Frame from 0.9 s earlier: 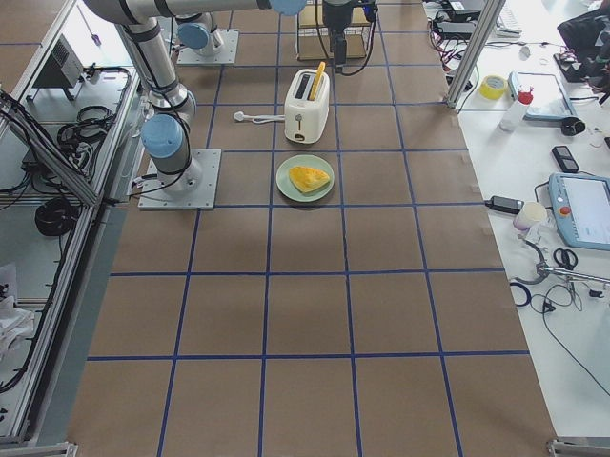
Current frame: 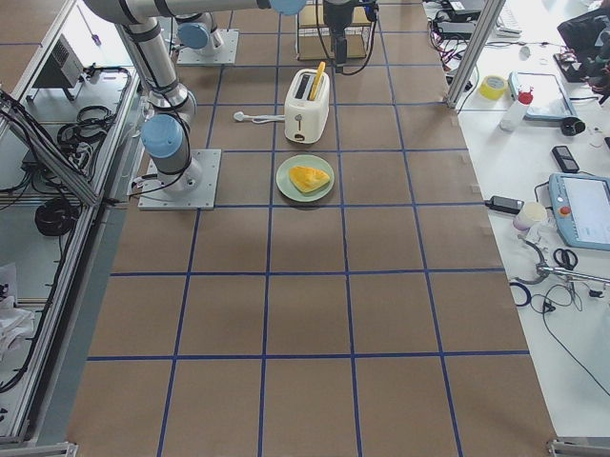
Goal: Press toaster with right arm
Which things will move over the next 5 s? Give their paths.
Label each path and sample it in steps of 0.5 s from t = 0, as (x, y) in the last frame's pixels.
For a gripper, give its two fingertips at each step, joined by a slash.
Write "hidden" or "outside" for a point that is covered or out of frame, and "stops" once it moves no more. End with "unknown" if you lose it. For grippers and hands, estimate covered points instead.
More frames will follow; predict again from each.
robot gripper: (339, 66)/(339, 64) (337, 69)/(337, 67) (332, 73)/(333, 71) (324, 78)/(325, 76) (316, 87)/(317, 86) (307, 102)/(309, 102) (300, 114)/(303, 114) (299, 116)/(302, 116) (298, 118)/(301, 118) (298, 120)/(301, 120) (298, 125)/(301, 125)

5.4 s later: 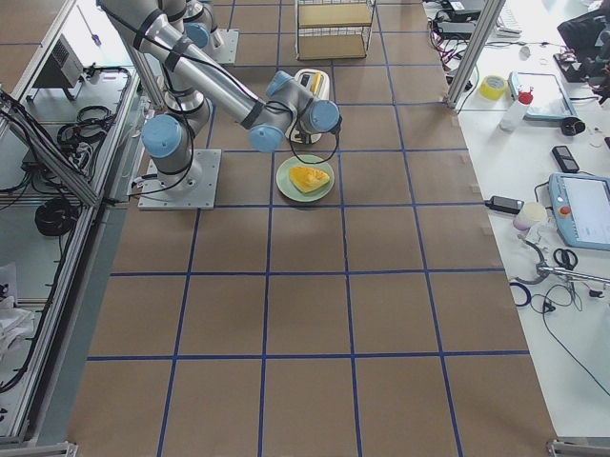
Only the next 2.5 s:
robot gripper: (298, 129)/(301, 129) (301, 125)/(304, 125) (303, 122)/(306, 122) (314, 104)/(316, 104) (329, 79)/(330, 78) (338, 63)/(338, 61)

